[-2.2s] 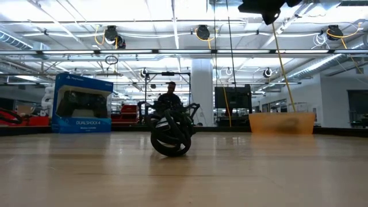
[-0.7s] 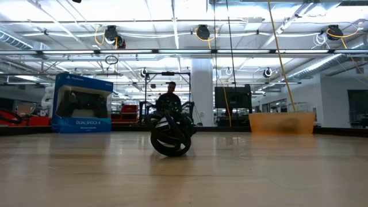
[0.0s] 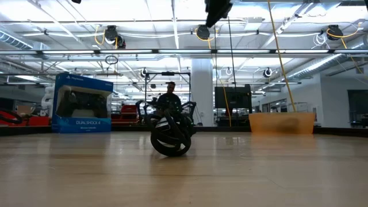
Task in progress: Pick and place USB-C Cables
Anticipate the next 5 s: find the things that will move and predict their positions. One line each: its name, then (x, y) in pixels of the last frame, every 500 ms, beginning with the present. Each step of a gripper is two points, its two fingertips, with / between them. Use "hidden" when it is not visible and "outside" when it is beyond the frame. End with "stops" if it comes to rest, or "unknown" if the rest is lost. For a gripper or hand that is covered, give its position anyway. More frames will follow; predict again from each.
coiled black USB-C cable: (172, 133) (172, 133) (172, 133) (171, 133) (153, 133) (143, 135) (148, 133) (152, 132) (154, 131) (154, 131) (156, 122)
robot's left gripper: outside outside outside outside outside outside outside (135, 30)/(133, 17) (115, 88)/(114, 66) (131, 134)/(140, 108) (142, 133)/(149, 116)
robot's right gripper: (209, 22)/(208, 27) (190, 55)/(190, 59) (182, 71)/(180, 74) (187, 120)/(181, 120) (192, 130)/(181, 131) (187, 132)/(177, 130) (181, 131)/(181, 131) (188, 131)/(187, 131) stops

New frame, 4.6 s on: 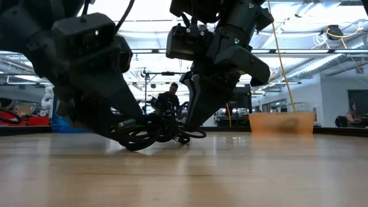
coiled black USB-C cable: (154, 131) (156, 120) (159, 110) (159, 68) (164, 29) (167, 10) (169, 1) (173, 2) (176, 4) (179, 6) (182, 8)
robot's left gripper: (132, 139)/(141, 116) (144, 131)/(149, 116) (147, 121)/(148, 118) (149, 65)/(148, 62) (158, 27)/(157, 28) (164, 2)/(163, 2) outside outside (173, 2)/(174, 2) (173, 1)/(173, 2) outside
robot's right gripper: (187, 130)/(187, 130) (187, 130)/(187, 130) (188, 128)/(187, 127) (192, 48)/(190, 53) outside/(210, 10) outside/(205, 1) outside outside outside outside outside

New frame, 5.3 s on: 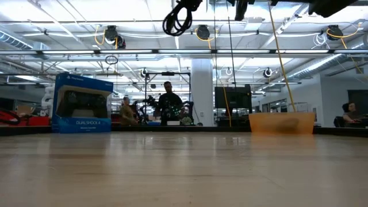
coiled black USB-C cable: (183, 9) (214, 10) (233, 18) (252, 47) (265, 74) (274, 86) (277, 96) (276, 105) (276, 114) (278, 123) (278, 123)
robot's right gripper: outside outside outside (243, 33)/(243, 33) (255, 64)/(255, 64) (264, 79)/(264, 79) (266, 87)/(266, 87) (265, 98)/(265, 98) (264, 105)/(264, 105) (268, 101)/(271, 100) (249, 68)/(254, 69)

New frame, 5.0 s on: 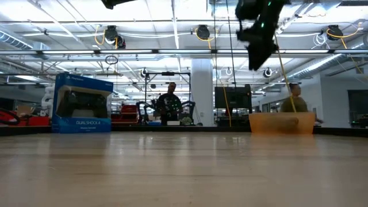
robot's left gripper: outside outside (149, 1)/outside (147, 6)/outside (141, 21)/(140, 16) (134, 29)/(130, 24) (112, 30)/(112, 30) (97, 33)/(97, 33) (88, 20)/(88, 20) (83, 19)/(83, 19) (83, 19)/(83, 19)
robot's right gripper: (251, 71)/(256, 71) (242, 43)/(243, 44) (254, 43)/(254, 43) (270, 38)/(270, 38) (278, 49)/(277, 49) (282, 50)/(282, 50) (282, 49)/(282, 49) (283, 48)/(283, 48) (286, 49)/(286, 49) (295, 42)/(295, 42) (292, 52)/(291, 52)

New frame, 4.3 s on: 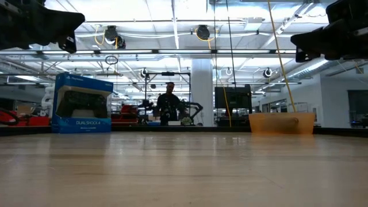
robot's left gripper: (84, 18)/(84, 18) (83, 19)/(83, 19) (87, 25)/(87, 25) (80, 25)/(80, 25) (89, 48)/(89, 48) (91, 54)/(91, 54) stops
robot's right gripper: (292, 44)/(292, 44) (295, 46)/(294, 46) (290, 56)/(290, 56) (290, 51)/(289, 51) stops

